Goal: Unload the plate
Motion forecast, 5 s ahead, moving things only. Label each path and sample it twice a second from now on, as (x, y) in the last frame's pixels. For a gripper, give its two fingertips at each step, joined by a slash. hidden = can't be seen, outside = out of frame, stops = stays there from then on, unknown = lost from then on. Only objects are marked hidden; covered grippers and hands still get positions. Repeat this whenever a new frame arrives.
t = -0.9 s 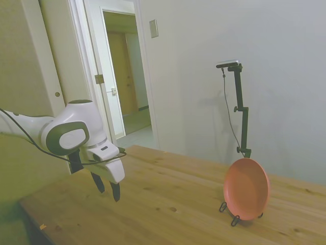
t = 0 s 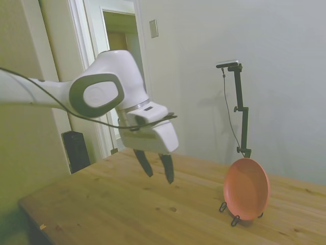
orange plate: (247, 189) (247, 189) (247, 189) (247, 189) (247, 189) (247, 189) (245, 189) (244, 184) (218, 162) (183, 170) (174, 189)
robot gripper: (151, 177)/(171, 184) (195, 171)/(221, 173) (234, 169)/(266, 167) (251, 169)/(282, 164) (250, 170)/(277, 165) (255, 174)/(274, 169) (256, 173)/(265, 170) (256, 167)/(261, 166) (231, 149)/(236, 149) (199, 164)/(202, 165) (195, 192)/(197, 192)

